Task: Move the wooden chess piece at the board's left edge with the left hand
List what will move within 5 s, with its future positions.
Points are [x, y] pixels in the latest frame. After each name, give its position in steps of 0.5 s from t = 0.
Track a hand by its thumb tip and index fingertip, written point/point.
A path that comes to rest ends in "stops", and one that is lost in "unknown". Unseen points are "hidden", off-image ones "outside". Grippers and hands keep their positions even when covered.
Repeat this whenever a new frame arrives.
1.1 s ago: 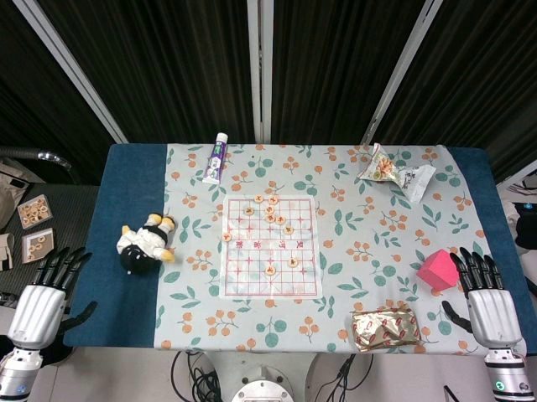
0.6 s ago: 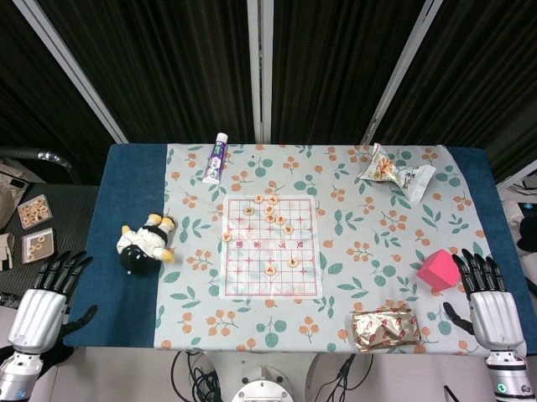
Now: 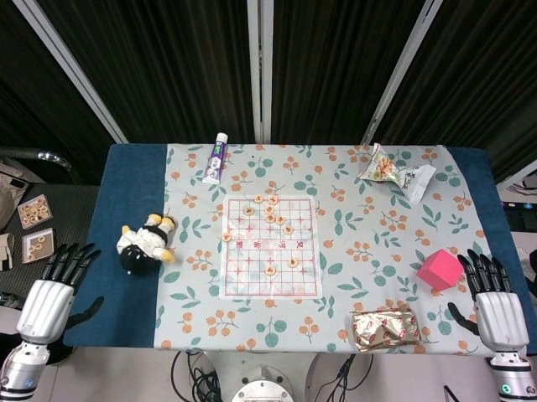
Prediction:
round wooden chess piece: [227, 237] [227, 237] [227, 237] [227, 237] [227, 237] [227, 237] [227, 237] [227, 237] [226, 239] [224, 244] [227, 248]
left robot hand: [102, 298]/[101, 251] [137, 273]/[146, 223] [190, 256]/[202, 214] [210, 243]/[221, 205] [216, 244]/[225, 212] [223, 247]/[231, 221] [224, 245]/[230, 226] [225, 244]/[228, 230] [224, 244]/[226, 234] [222, 249]/[225, 238] [226, 254]/[228, 243]
right robot hand: [450, 304]/[459, 255] [451, 301]/[459, 252] [456, 303]/[467, 255] [462, 303]/[473, 255] [462, 303]/[474, 255] [463, 304]/[474, 255] [468, 304]/[481, 255] [469, 302]/[483, 254] [469, 301]/[483, 253] [467, 301]/[481, 253] [464, 301]/[477, 253]

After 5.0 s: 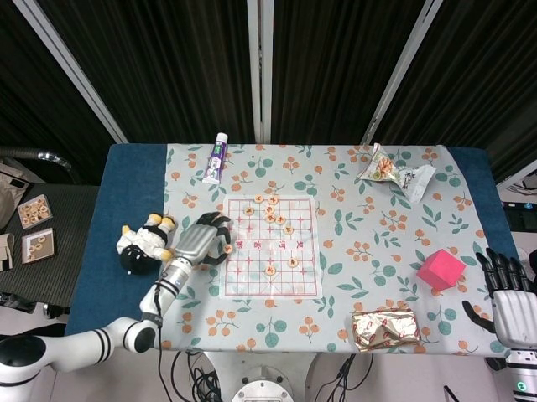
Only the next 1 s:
left robot hand: [226, 254]/[228, 243] [226, 253]/[233, 223] [172, 254]/[172, 214]

